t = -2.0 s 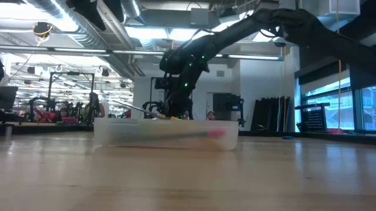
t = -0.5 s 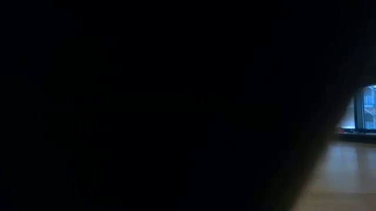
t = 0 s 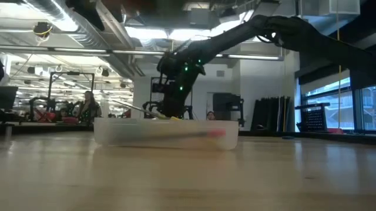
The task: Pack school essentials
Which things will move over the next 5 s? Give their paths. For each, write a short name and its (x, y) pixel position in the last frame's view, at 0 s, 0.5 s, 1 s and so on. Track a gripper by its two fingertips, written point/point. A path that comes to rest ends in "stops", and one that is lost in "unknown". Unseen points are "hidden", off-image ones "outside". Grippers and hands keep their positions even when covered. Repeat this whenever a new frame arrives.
black pencil with red eraser: hidden (193, 110) (194, 93) (191, 78) (181, 78) (175, 93) (175, 105) (171, 120) (166, 142) stops
robot's left gripper: (103, 30)/(120, 23) (103, 30)/(120, 23) (102, 31)/(117, 24) (96, 26)/(106, 18) (81, 5)/outside outside outside outside outside outside (72, 19)/(88, 1)
robot's right gripper: (161, 126)/(162, 126) (166, 107)/(167, 107) (164, 87)/(165, 87) (151, 75)/(152, 76) (129, 67)/(131, 69) (120, 92)/(123, 93) (115, 101)/(118, 102) (113, 107)/(116, 109) (111, 106)/(118, 110) (120, 62)/(126, 69) (145, 19)/(148, 24)

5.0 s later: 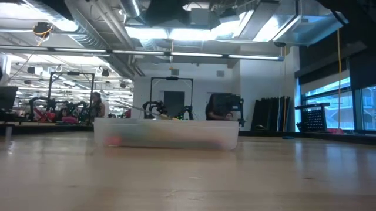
robot's left gripper: (72, 19)/(88, 1) (77, 45)/(102, 39) (84, 71)/(110, 73) (81, 106)/(110, 107) (89, 121)/(115, 117) (84, 133)/(111, 131) (84, 133)/(111, 131) (84, 133)/(111, 131) (86, 133)/(107, 131) (96, 132)/(112, 130) (95, 133)/(110, 132)
robot's right gripper: (145, 19)/(148, 24) (163, 20)/(165, 24) (176, 35)/(177, 37) (183, 42)/(184, 43) stops

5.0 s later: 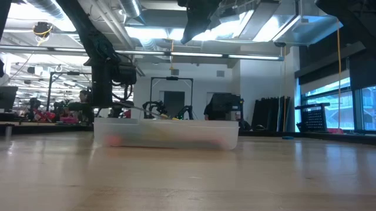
light pink pen: hidden hidden hidden hidden hidden hidden (113, 109) (116, 97) (131, 90) (145, 85) (151, 85)
robot's left gripper: (95, 133)/(110, 132) (97, 133)/(105, 132) (100, 133)/(103, 133) (99, 133)/(101, 133) (99, 133)/(101, 133) (102, 130)/(103, 130) (105, 110)/(106, 110) (107, 96)/(108, 96) (105, 93)/(106, 93) (127, 80)/(127, 80) (130, 83)/(130, 83)
robot's right gripper: (182, 42)/(183, 43) (182, 42)/(183, 43) (182, 42)/(183, 43) (182, 42)/(183, 43) (182, 42)/(183, 43) (182, 42)/(183, 43) (182, 42)/(183, 43) (177, 38)/(178, 39) (178, 34)/(178, 37) (194, 11)/(194, 16) (197, 1)/(197, 6)

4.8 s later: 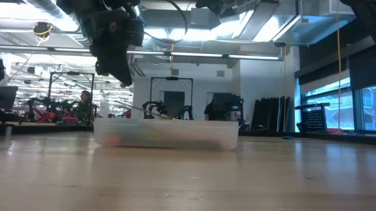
light pink pen: (150, 85) (152, 85) (156, 93) (159, 110) (156, 130) (156, 133) (156, 133) (157, 124) (163, 94) (160, 83) (161, 88)
robot's left gripper: (130, 84)/(130, 84) (131, 84)/(131, 84) (134, 87)/(133, 85) (141, 107)/(139, 108) (137, 122)/(135, 124) (137, 123)/(136, 124) (135, 127)/(133, 128) (135, 126)/(134, 126) (140, 93)/(139, 93) (128, 87)/(126, 86) (122, 95)/(120, 93)

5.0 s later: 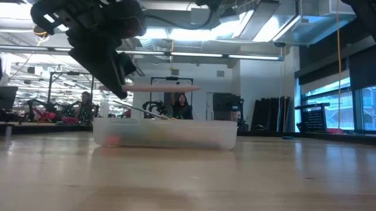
light pink pen: (161, 88) (163, 94) (163, 117) (162, 138) stops
robot's left gripper: (122, 95)/(120, 93) (125, 101)/(123, 99) (128, 101)/(126, 100) (130, 102)/(126, 98) (124, 81)/(121, 77) (129, 58)/(128, 54) (131, 60)/(132, 57) (152, 44)/(153, 42) (159, 39)/(159, 37) (159, 39)/(158, 36) (159, 32)/(157, 28)
robot's right gripper: outside/(197, 3) outside/(197, 3) outside/(197, 3) outside/(197, 3) (227, 9)/(227, 14) outside/(241, 0) (267, 18)/(272, 21) (290, 49)/(297, 50) (284, 54)/(291, 55) stops

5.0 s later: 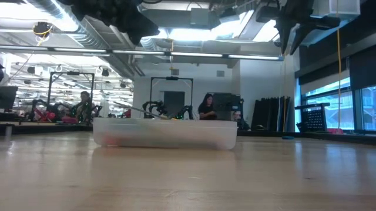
robot's right gripper: (283, 54)/(291, 55) (281, 55)/(288, 56) (279, 60)/(286, 61) (275, 64)/(283, 65) (275, 66)/(284, 66) (272, 78)/(291, 78) (271, 97)/(289, 94) (269, 113)/(286, 111) (277, 124)/(295, 120) (279, 139)/(297, 137) (278, 139)/(296, 137)

